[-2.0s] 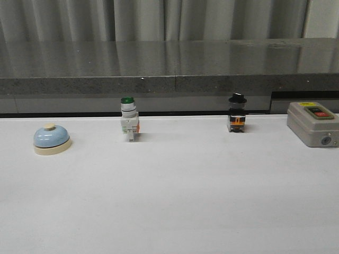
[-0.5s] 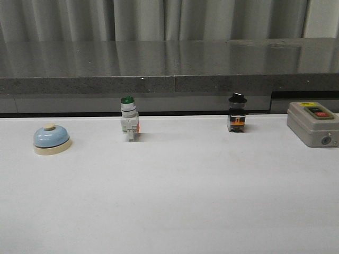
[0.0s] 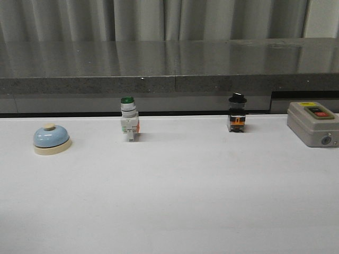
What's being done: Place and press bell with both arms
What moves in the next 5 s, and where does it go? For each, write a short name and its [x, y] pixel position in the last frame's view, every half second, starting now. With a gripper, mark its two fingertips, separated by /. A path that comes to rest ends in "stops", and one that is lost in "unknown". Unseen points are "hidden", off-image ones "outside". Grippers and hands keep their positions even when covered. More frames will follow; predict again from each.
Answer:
blue bell with cream base: [52, 140] [52, 140] [52, 140] [52, 140] [52, 140] [51, 140] [36, 107] [89, 81] [177, 140] [176, 173] [177, 175]
robot's left gripper: outside outside outside/[19, 79] [24, 108]/[61, 107] [31, 139]/[67, 138] [35, 146]/[63, 145] [22, 118]/[48, 117] [61, 78]/[88, 77] [164, 140]/[190, 149] [164, 172]/[189, 184] [158, 172]/[192, 189]

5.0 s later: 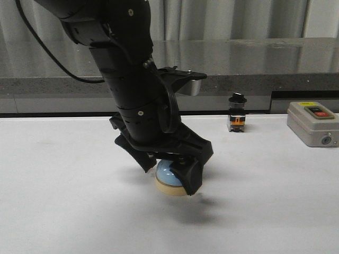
robot's left gripper: [158, 172]/[192, 189] [128, 119]/[163, 128] outside/[33, 75] outside outside stops

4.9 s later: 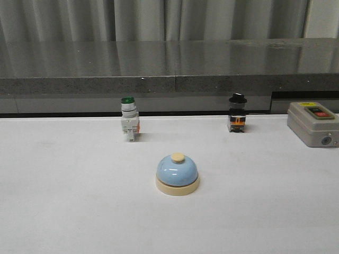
robot's right gripper: outside outside outside outside outside [310, 109]/[310, 109] [212, 125]/[212, 125] [178, 140]/[178, 140] [177, 153]/[177, 153] [184, 108]/[184, 108] [286, 28]/[286, 28]

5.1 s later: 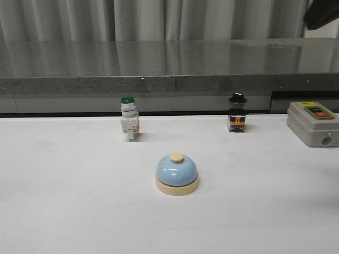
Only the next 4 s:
robot's right gripper: [317, 21]/[317, 21] outside stops

